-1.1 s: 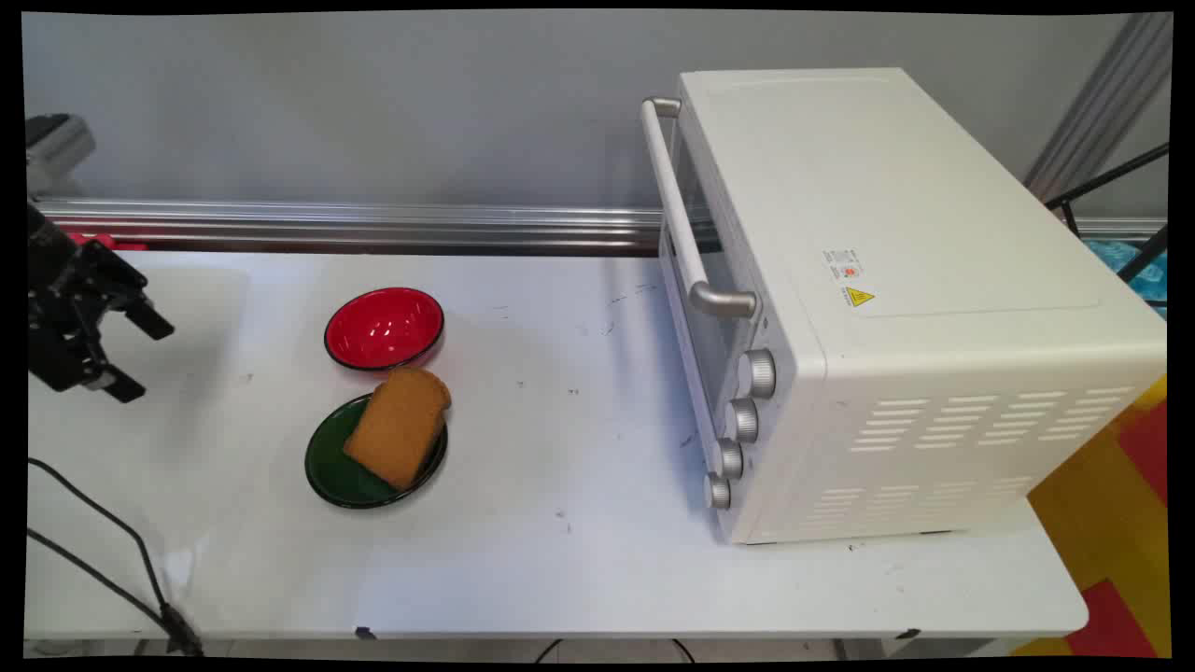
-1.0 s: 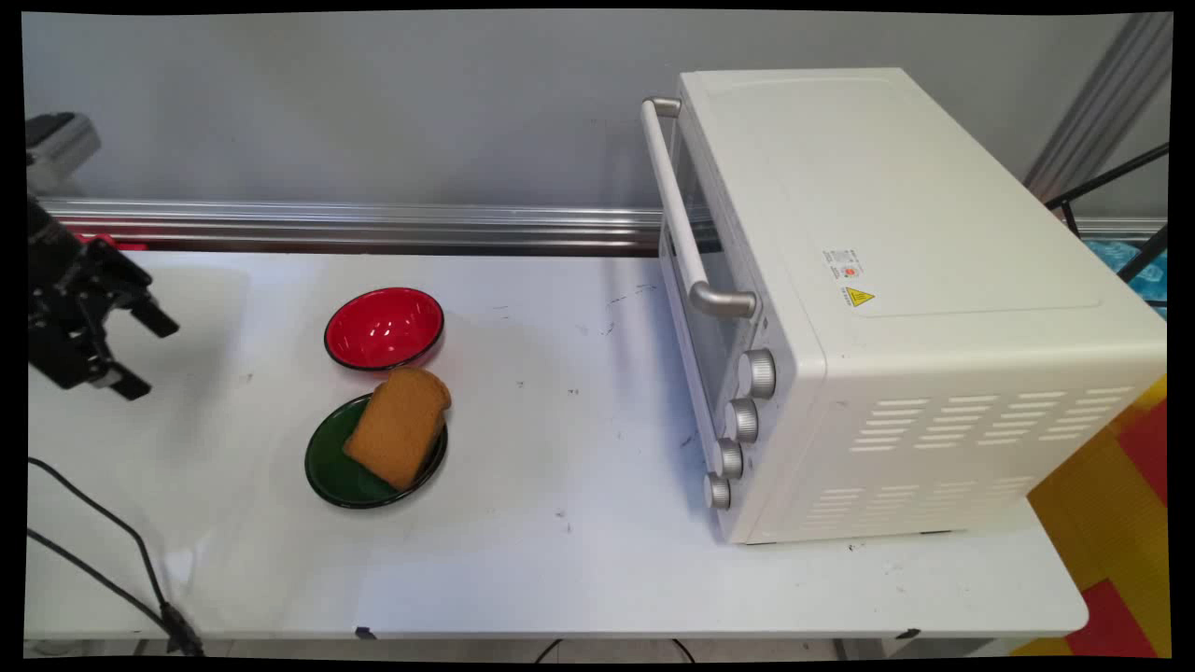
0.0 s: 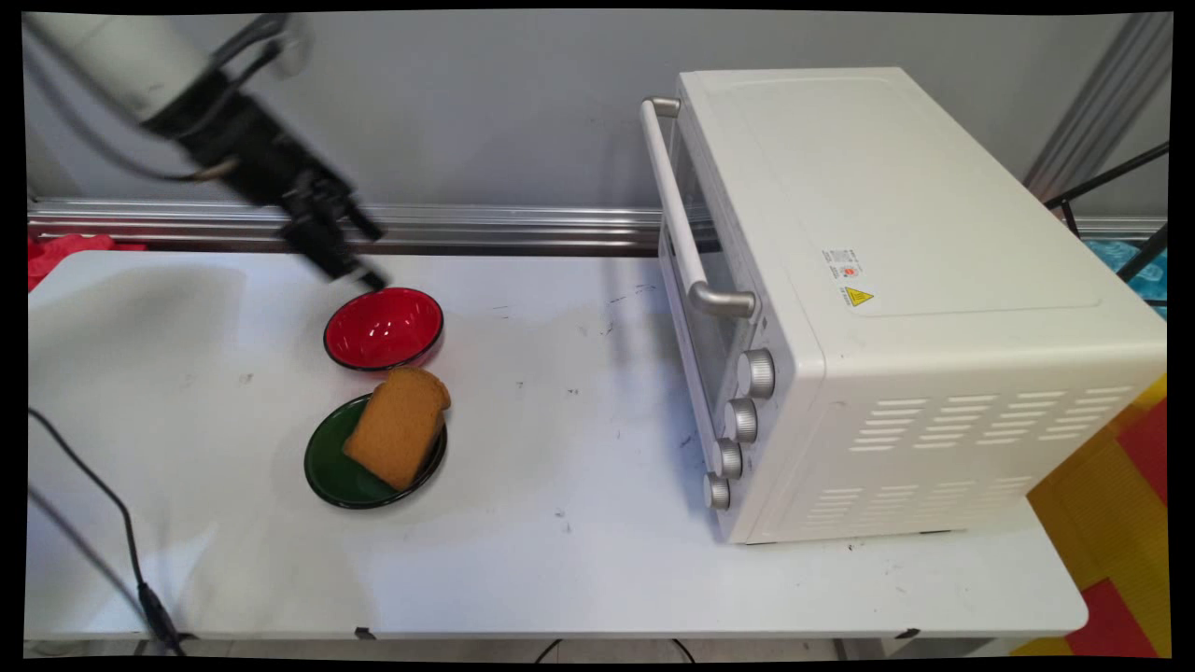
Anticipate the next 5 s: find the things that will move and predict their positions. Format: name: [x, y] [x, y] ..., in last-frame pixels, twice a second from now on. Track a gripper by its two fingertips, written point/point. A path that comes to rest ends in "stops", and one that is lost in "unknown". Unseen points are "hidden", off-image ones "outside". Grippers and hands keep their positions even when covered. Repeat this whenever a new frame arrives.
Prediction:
white oven door with glass and handle: [696, 267] [696, 267] [696, 267] [696, 267] [696, 267] [696, 267] [691, 268] [664, 274] [633, 285] [612, 300] [600, 312]
black robot gripper: [379, 286]/[379, 235] [534, 204]/[520, 159] [633, 154]/[615, 112] [681, 149]/[665, 113] [690, 159]/[674, 129] [700, 176]/[690, 157] [688, 195]/[682, 179] [638, 221]/[634, 206] [581, 252]/[578, 237] [544, 283]/[544, 269] [525, 306]/[525, 292]

